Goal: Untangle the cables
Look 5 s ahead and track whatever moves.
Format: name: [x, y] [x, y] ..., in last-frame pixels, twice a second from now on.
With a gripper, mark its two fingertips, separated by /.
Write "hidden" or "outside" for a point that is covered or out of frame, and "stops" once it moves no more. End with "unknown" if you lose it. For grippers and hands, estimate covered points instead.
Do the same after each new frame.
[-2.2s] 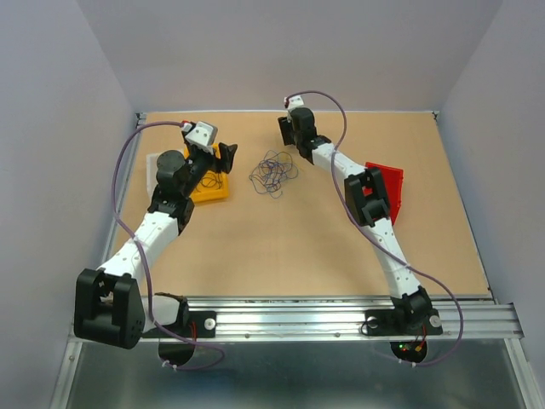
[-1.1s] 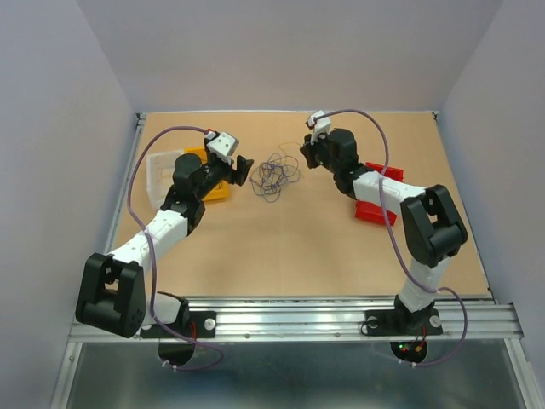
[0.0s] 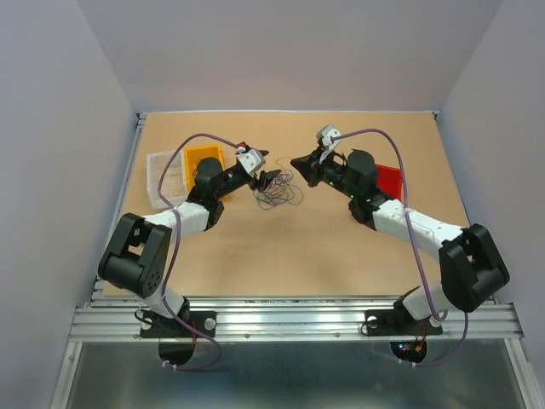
yellow cable: [278, 176] [278, 180] [276, 165] [256, 132] [241, 116] [236, 132] [168, 137] [161, 144] [163, 136] [160, 118] [161, 121]
tangle of blue and purple cables: [278, 189] [278, 193] [267, 193] [263, 214] [262, 230] stops
robot's left gripper: [270, 152]/[281, 170] [280, 168]/[280, 168] [273, 139]/[273, 139] [246, 68]/[246, 68] [234, 60]/[234, 60] [224, 104]/[224, 104] [133, 103]/[133, 103] [126, 103]/[126, 103] [133, 94]/[133, 94] [128, 72]/[128, 72] [130, 76]/[130, 76]
robot's right gripper: [289, 162]/[289, 162] [286, 168]/[286, 168] [277, 182]/[284, 173] [265, 185]/[271, 177] [265, 185]/[274, 171] [271, 179]/[281, 165] stops

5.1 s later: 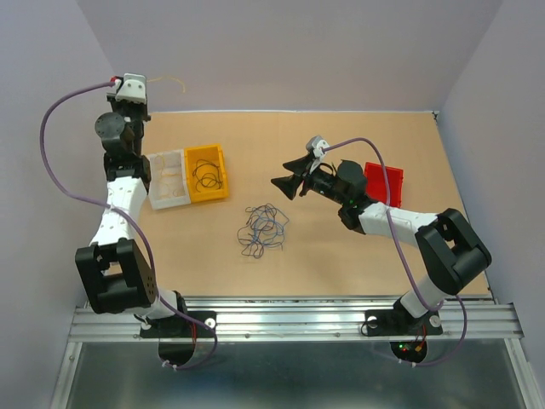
yellow cable: [162, 122] [171, 143] [180, 152] [181, 157] [172, 167] [165, 173] [166, 177] [166, 179] [164, 179] stops
robot's left gripper: [134, 83]/[134, 83] [152, 132]/[152, 132] [174, 135]/[174, 135] [191, 137]/[191, 137] [166, 158]/[166, 158] [152, 174]/[152, 174] [157, 175]/[157, 175] [158, 173]/[158, 173] [152, 168]/[152, 168] [145, 174]/[145, 174] [142, 177]/[142, 177]
robot's right gripper: [271, 178]/[282, 165] [272, 180]/[283, 167] [272, 180]/[283, 167] [273, 180]/[284, 167] [273, 180]/[284, 167] [273, 181]/[284, 167] [272, 183]/[282, 170] [271, 186]/[282, 172] [271, 186]/[282, 172] [261, 181]/[270, 170] [249, 185]/[258, 175]

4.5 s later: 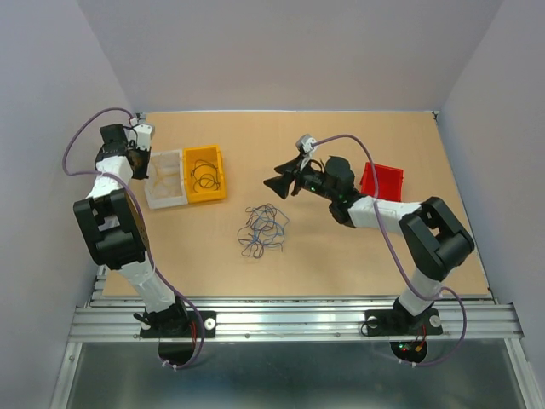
yellow cable: [162, 177] [162, 176] [162, 176] [173, 175] [184, 175] [188, 174] [191, 174] stops
yellow bin: [204, 174] [204, 174] [204, 174] [213, 173] [224, 171] [227, 171] stops
white bin: [165, 179] [165, 179] [165, 179] [175, 176] [185, 173] [188, 172] stops
black cable: [205, 176] [205, 176] [205, 176] [215, 175] [225, 174] [227, 173] stops
robot's left gripper: [144, 174]/[144, 174] [141, 176]/[141, 176] [137, 179]/[137, 179] [148, 174]/[148, 174] [167, 176]/[167, 176] [159, 159]/[159, 159] [174, 161]/[174, 161] [187, 137]/[187, 137] [181, 181]/[181, 181] [173, 181]/[173, 181] [175, 195]/[175, 195]
robot's right gripper: [263, 182]/[272, 170] [249, 185]/[258, 175] [249, 185]/[258, 175] [249, 185]/[258, 175] [250, 185]/[258, 175] [250, 183]/[259, 172] [250, 183]/[259, 172] stops

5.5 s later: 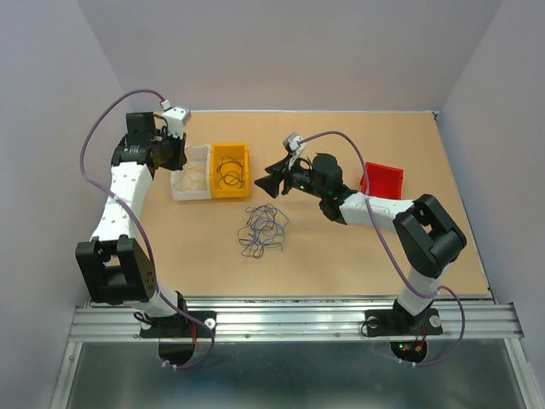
robot's left gripper: [187, 161]/[187, 161] [189, 148]/[189, 148] [190, 168]/[190, 168] [183, 174]/[183, 174] [186, 178]/[186, 178] [187, 178]/[187, 178] [188, 178]/[188, 178] [187, 178]/[187, 178] [182, 177]/[182, 177] [181, 173]/[181, 173] [175, 171]/[187, 172]
robot's right gripper: [254, 182]/[263, 171] [254, 182]/[263, 171] [254, 182]/[263, 171] [239, 175]/[247, 166] [221, 170]/[229, 163] [217, 157]/[224, 152] [219, 155]/[220, 155] [215, 166]/[215, 166] [192, 190]/[192, 190] [207, 182]/[209, 179] [226, 167]/[229, 164]

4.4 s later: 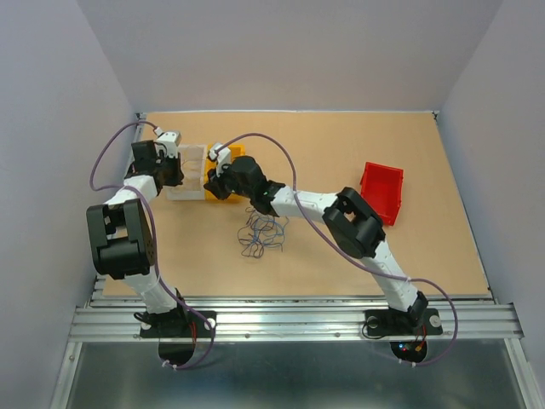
robot's left gripper: [182, 176]/[182, 176] [178, 173]/[188, 174] [173, 162]/[186, 164] [207, 162]/[219, 170] [206, 156]/[213, 169] [213, 167]/[216, 177] [215, 172]/[216, 178] [212, 170]/[212, 172] [217, 165]/[217, 165] [196, 162]/[196, 162] [188, 159]/[188, 159]
robot's right gripper: [203, 187]/[205, 184] [221, 170]/[223, 168] [235, 166]/[238, 163] [249, 169]/[253, 166] [255, 168]/[260, 165] stops

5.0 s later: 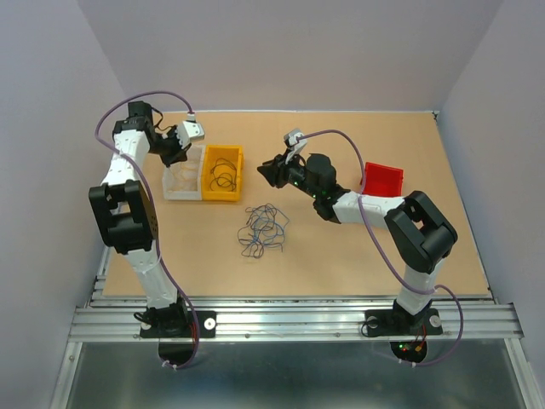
tangle of blue and purple cables: [262, 230] [262, 230] [262, 230] [262, 230] [262, 230] [262, 230] [262, 230] [268, 228] [294, 215] [294, 212] [289, 212]
robot's left gripper: [188, 159]/[188, 159] [180, 162]/[180, 162] [187, 167]/[187, 167] [178, 150]/[186, 162] [165, 134]/[192, 147] [173, 132]/[204, 144] [209, 156]/[233, 173] [223, 159]/[245, 179] [236, 165]/[255, 189] [256, 187]/[267, 214] [277, 203]/[282, 227]
robot's right gripper: [258, 167]/[262, 164] [258, 167]/[262, 164] [258, 167]/[262, 164] [265, 168]/[270, 164] [273, 195]/[285, 187] [278, 225]/[289, 215] [275, 232]/[281, 225] [277, 226]/[277, 226] [304, 188]/[304, 188] [304, 189]/[304, 189] [294, 188]/[294, 188]

